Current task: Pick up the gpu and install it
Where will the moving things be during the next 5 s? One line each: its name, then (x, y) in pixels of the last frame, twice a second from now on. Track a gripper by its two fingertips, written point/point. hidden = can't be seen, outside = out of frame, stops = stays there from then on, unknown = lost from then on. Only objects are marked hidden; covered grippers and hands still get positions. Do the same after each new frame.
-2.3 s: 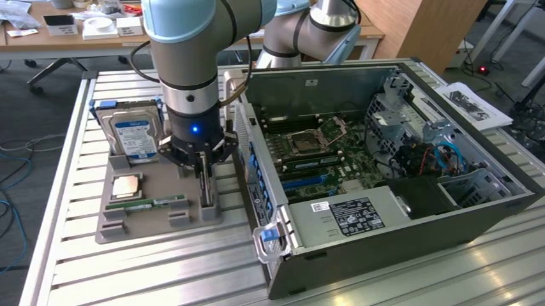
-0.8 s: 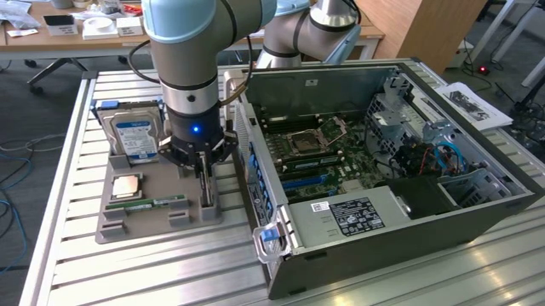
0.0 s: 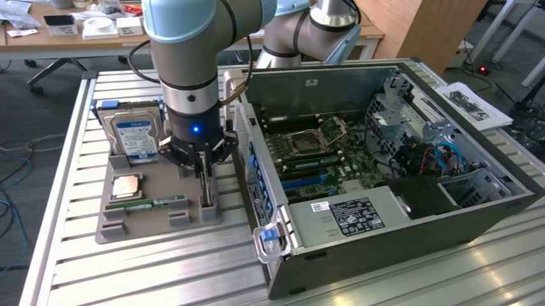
graphics card: (204, 172) (204, 170) (204, 168) (204, 165) (203, 160) (202, 153) (201, 145) (200, 135) (199, 125) (198, 115) (197, 105)
gripper: (209, 174)/(200, 175) (209, 172)/(200, 173) (208, 170)/(199, 171) (208, 167)/(199, 168) (208, 162)/(198, 163) (207, 155)/(197, 157) (206, 148)/(196, 149) (205, 138)/(195, 139) (205, 128)/(194, 129) (203, 118)/(192, 119) (202, 106)/(191, 107)

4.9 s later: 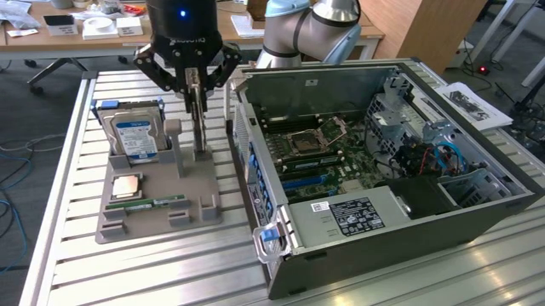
graphics card: (197, 107) (196, 98) (195, 91) (195, 90) (197, 89) (203, 89) (214, 88) (227, 87) (239, 85) (252, 84) (265, 83)
gripper: (203, 109)/(191, 110) (202, 98)/(190, 99) (201, 92)/(189, 93) (201, 91)/(189, 92) (201, 91)/(189, 92) (207, 91)/(195, 92) (219, 90)/(207, 91) (230, 88)/(219, 89) (242, 87)/(231, 88) (254, 86)/(243, 87) (266, 84)/(256, 85)

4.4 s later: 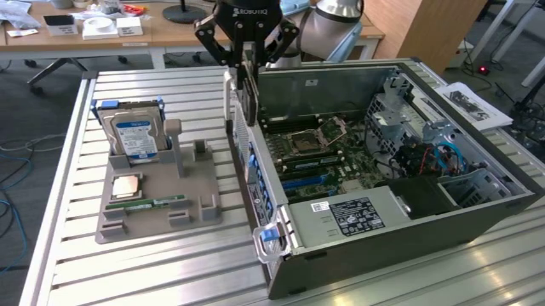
graphics card: (250, 84) (262, 83) (275, 82) (287, 81) (298, 80) (309, 80) (319, 79) (329, 78) (339, 77) (349, 76) (358, 76)
gripper: (252, 86)/(241, 87) (264, 85)/(253, 85) (277, 83)/(266, 84) (289, 82)/(279, 82) (300, 80)/(290, 81) (311, 79)/(301, 80) (321, 78)/(311, 79) (331, 77)/(322, 77) (342, 76)/(333, 76) (352, 75)/(343, 75) (360, 74)/(351, 75)

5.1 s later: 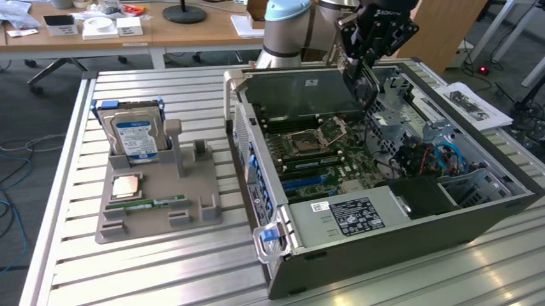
graphics card: (359, 76) (366, 75) (373, 75) (380, 74) (387, 74) (390, 74) (393, 75) (396, 75) (398, 77) (401, 79) (402, 81)
gripper: (362, 74)/(353, 75) (371, 73)/(362, 74) (379, 73)/(371, 73) (388, 72)/(380, 72) (392, 72)/(384, 72) (394, 72)/(385, 72) (397, 72)/(389, 72) (400, 73)/(392, 73) (402, 75)/(394, 75) (405, 78)/(397, 78) (406, 78)/(398, 79)

